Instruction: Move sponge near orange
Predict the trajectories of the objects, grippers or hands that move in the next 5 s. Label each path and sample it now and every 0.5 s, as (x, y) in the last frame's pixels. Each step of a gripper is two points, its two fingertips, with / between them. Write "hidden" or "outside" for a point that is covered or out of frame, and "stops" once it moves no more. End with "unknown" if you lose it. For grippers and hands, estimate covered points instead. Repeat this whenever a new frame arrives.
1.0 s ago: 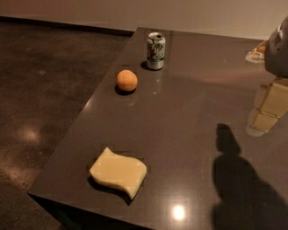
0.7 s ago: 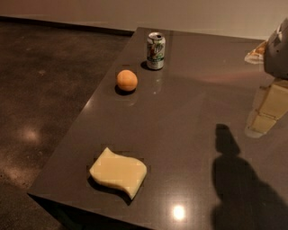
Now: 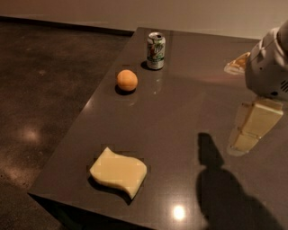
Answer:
yellow sponge: (118, 172) (118, 172) (118, 172) (118, 172) (118, 172) (118, 172) (118, 172) (118, 161) (126, 149) (142, 119) (152, 102)
robot gripper: (235, 152)/(227, 69) (211, 179)/(202, 88) (183, 199)/(178, 106) (159, 213)/(158, 120) (141, 218)/(143, 130) (135, 217)/(140, 133) (130, 211)/(138, 138) (131, 186)/(136, 148) (139, 168)/(144, 136) (155, 136)/(159, 110) (164, 118)/(167, 95)

